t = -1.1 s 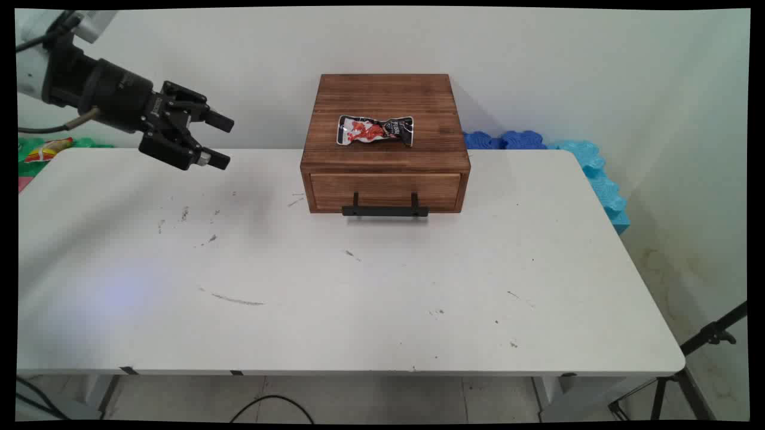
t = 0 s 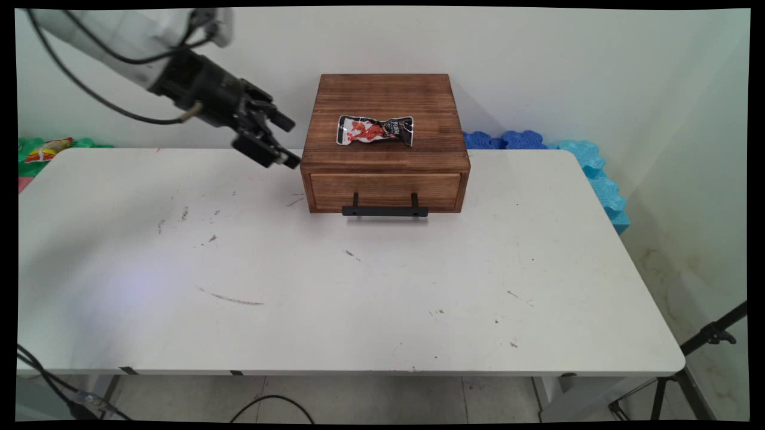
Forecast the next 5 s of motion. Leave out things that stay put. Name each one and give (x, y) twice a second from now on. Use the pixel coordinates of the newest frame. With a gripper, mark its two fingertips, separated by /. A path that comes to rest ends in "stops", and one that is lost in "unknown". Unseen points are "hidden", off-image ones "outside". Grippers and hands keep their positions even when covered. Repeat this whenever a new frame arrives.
wooden drawer with black handle: (385, 159) (385, 159) (385, 159) (385, 159) (385, 159) (385, 160) (385, 164) (385, 175) (386, 190) (386, 209) (387, 226)
orange and black snack packet: hidden hidden hidden hidden hidden hidden hidden hidden (406, 186) (407, 203) (408, 217)
black robot gripper: (293, 127)/(298, 162) (333, 151)/(337, 189) (360, 173)/(362, 211) (377, 189)/(379, 228) (387, 202)/(388, 240) (393, 210)/(394, 248) (395, 218)/(398, 257) (392, 232)/(395, 273) (384, 250)/(388, 292) (377, 274)/(380, 319) (372, 295)/(375, 343)

